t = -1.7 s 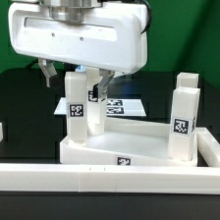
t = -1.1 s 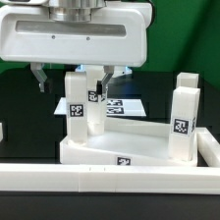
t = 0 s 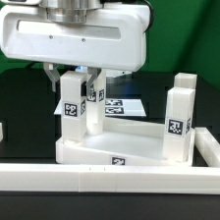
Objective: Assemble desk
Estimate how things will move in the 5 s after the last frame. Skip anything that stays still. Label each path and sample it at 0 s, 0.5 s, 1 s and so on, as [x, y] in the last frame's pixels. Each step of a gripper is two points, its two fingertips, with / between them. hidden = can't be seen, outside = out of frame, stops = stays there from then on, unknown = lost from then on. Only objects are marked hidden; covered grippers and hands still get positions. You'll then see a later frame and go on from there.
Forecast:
white desk leg: [73, 108] [76, 109] [78, 110] [80, 111] [82, 113] [82, 113] stops
white desk top with attached legs: [128, 142] [130, 142] [133, 141] [135, 142] [140, 144] [141, 144] [141, 144] [141, 144] [140, 144] stops
gripper: [63, 92]/[82, 94] [65, 92]/[79, 96] [67, 93]/[76, 97] [73, 93]/[75, 98] [79, 95]/[75, 99] [80, 94]/[81, 105] [73, 94]/[90, 105] [71, 96]/[105, 103] [68, 97]/[110, 101] [63, 99]/[108, 99] [74, 99]/[95, 100]

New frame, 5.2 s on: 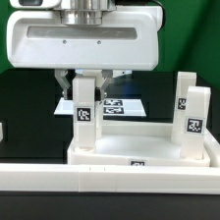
gripper: [74, 99]/[94, 100] [72, 99]/[89, 102] [77, 99]/[87, 103] [82, 99]/[87, 104] [75, 97]/[95, 106] [67, 97]/[105, 103] [65, 99]/[110, 101] [62, 100]/[106, 99] [73, 100]/[94, 100] [71, 99]/[89, 102] [76, 99]/[85, 104]

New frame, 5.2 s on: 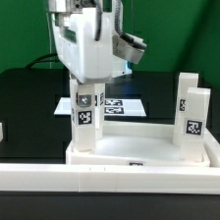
white desk leg: [83, 116] [84, 116] [85, 115] [85, 115] [85, 115] [85, 115] [85, 116] [82, 116] [80, 116] stops
white desk top with attached legs: [139, 145] [139, 145] [139, 145] [139, 145] [139, 145] [139, 145] [137, 145] [136, 146] [135, 146] stops
gripper: [78, 99]/[84, 104] [80, 99]/[82, 105] [74, 97]/[91, 107] [68, 99]/[106, 106] [66, 100]/[110, 103] [65, 100]/[105, 101] [74, 101]/[95, 101] [66, 101]/[83, 103] [69, 100]/[79, 104] [74, 100]/[76, 105] [72, 98]/[79, 110]

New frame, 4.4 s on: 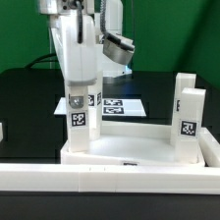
gripper: [74, 100]/[76, 105] [73, 98]/[78, 109] [67, 98]/[92, 108] [62, 101]/[102, 107] [58, 103]/[103, 105] [67, 104]/[92, 105] [69, 104]/[89, 105] [66, 104]/[82, 107] [70, 103]/[79, 108] [73, 103]/[77, 109] [67, 100]/[88, 112]

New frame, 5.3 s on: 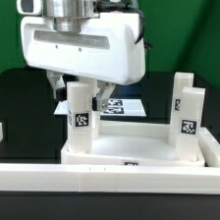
gripper: [63, 100]/[96, 109] [60, 103]/[103, 106] [56, 105]/[101, 105] [64, 105]/[90, 105] [67, 105]/[87, 106] [67, 104]/[83, 107] [70, 102]/[81, 107] [74, 101]/[79, 108] [70, 99]/[86, 111] [60, 100]/[97, 108] [59, 104]/[104, 105]

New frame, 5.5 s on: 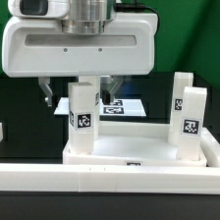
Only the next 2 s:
gripper: [58, 105]/[102, 103] [69, 105]/[88, 104] [67, 104]/[87, 105] [70, 101]/[88, 105] [67, 99]/[94, 107]

